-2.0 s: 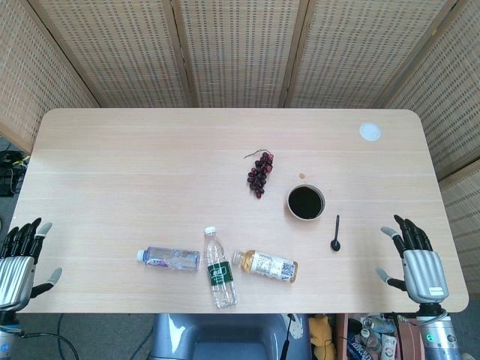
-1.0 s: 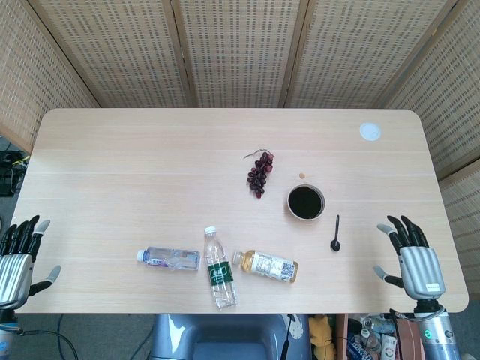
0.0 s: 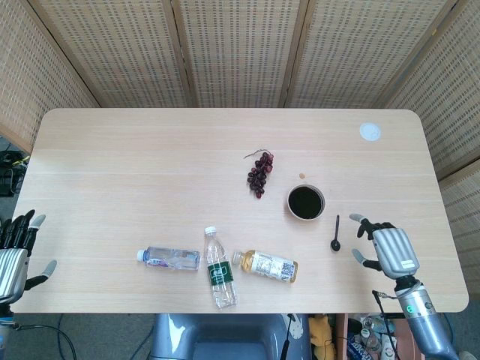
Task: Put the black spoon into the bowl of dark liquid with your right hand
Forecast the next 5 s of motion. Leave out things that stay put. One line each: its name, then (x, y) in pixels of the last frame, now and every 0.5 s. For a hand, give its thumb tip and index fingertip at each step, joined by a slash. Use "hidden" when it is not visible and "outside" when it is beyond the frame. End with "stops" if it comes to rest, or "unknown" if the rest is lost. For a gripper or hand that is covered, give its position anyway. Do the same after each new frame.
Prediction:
black spoon: (336, 236) (336, 236) (336, 236) (336, 236) (338, 234) (344, 232) (347, 231) (347, 230) (343, 239) stops
right hand: (353, 250)/(349, 216) (338, 241)/(325, 227) (331, 248)/(319, 243) (334, 250)/(325, 247) (341, 251)/(333, 246) (353, 249)/(343, 245) (357, 248)/(347, 244) (358, 248)/(349, 245) (363, 247)/(355, 245) (366, 245)/(358, 242) (356, 242)/(351, 227)

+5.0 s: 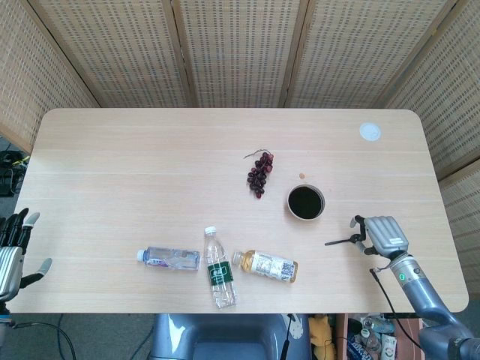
left hand: (50, 259)/(38, 213) (47, 259)/(35, 213) (44, 259)/(30, 214) (42, 259)/(29, 214) (43, 260)/(30, 215) stops
right hand: (356, 242)/(351, 227) (343, 243)/(341, 231) (335, 242)/(335, 234) (332, 241)/(332, 238) stops

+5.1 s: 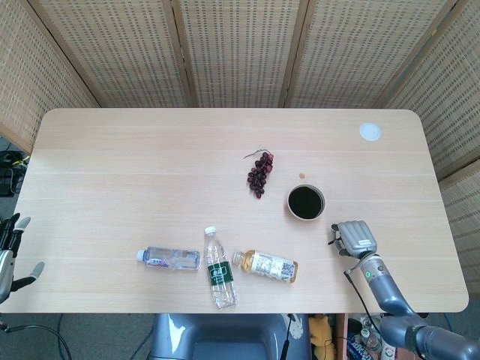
black spoon: (343, 236) (334, 223) (315, 208) (303, 201) (304, 201) (308, 200) (299, 201) (304, 200) (299, 200) (300, 204) (301, 199)
right hand: (335, 241)/(335, 238) (327, 227)/(325, 223) (309, 209)/(306, 205) (297, 200)/(294, 196) (301, 199)/(299, 196) (304, 197)/(302, 194) (293, 199)/(290, 195) (300, 198)/(297, 195) (294, 198)/(292, 194) (296, 204)/(294, 200) (296, 198)/(293, 194)

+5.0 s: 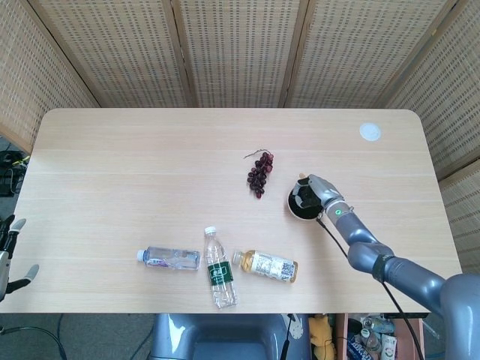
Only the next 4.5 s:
right hand: (295, 197)/(293, 193) (293, 205)/(291, 201) (298, 200)/(295, 196) (295, 203)/(292, 199) (297, 204)/(294, 200) (296, 199)/(294, 195) (294, 206)/(292, 197) (299, 210)/(298, 190) (314, 202)/(317, 178) (347, 218)/(351, 191)

